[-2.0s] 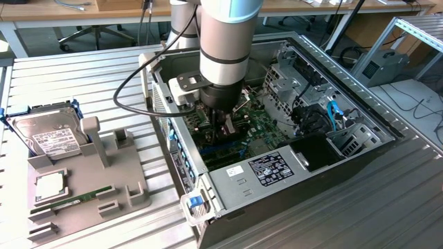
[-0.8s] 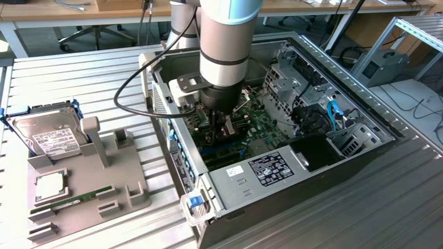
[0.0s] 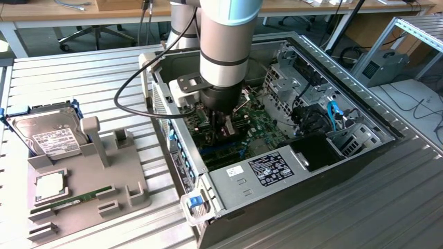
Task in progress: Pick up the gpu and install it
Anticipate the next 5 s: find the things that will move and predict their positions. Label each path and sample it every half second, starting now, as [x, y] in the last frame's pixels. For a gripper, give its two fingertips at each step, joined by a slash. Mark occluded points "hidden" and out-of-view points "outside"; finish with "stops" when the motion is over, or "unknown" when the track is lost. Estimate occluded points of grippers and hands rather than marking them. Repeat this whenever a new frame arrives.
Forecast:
gripper: [214, 135]/[217, 141] [214, 136]/[217, 141] [214, 136]/[217, 142] [214, 137]/[217, 142] [214, 136]/[217, 143] [214, 135]/[218, 143] [214, 128]/[219, 136] [215, 120]/[219, 128] [221, 123]/[221, 123] [225, 121]/[225, 122] [227, 121]/[227, 121]

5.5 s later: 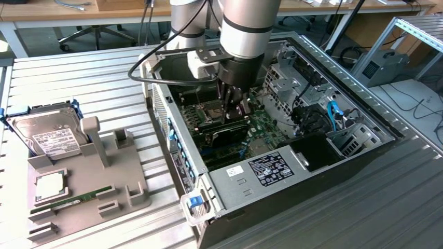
gripper: [227, 121]/[227, 121] [227, 121]/[227, 121] [223, 123]/[223, 123] [214, 127]/[214, 127] [211, 130]/[211, 130] [209, 133]/[209, 133] [207, 135]/[207, 135] [207, 133]/[207, 133] [209, 125]/[209, 126] [213, 122]/[213, 122] [221, 119]/[221, 119]

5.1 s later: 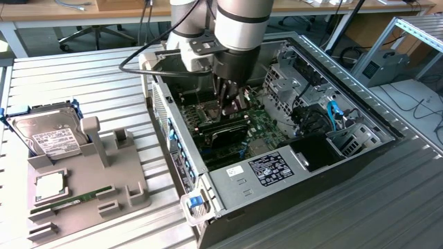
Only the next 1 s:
gripper: [223, 118]/[223, 118] [233, 115]/[233, 115] [241, 113]/[242, 113]

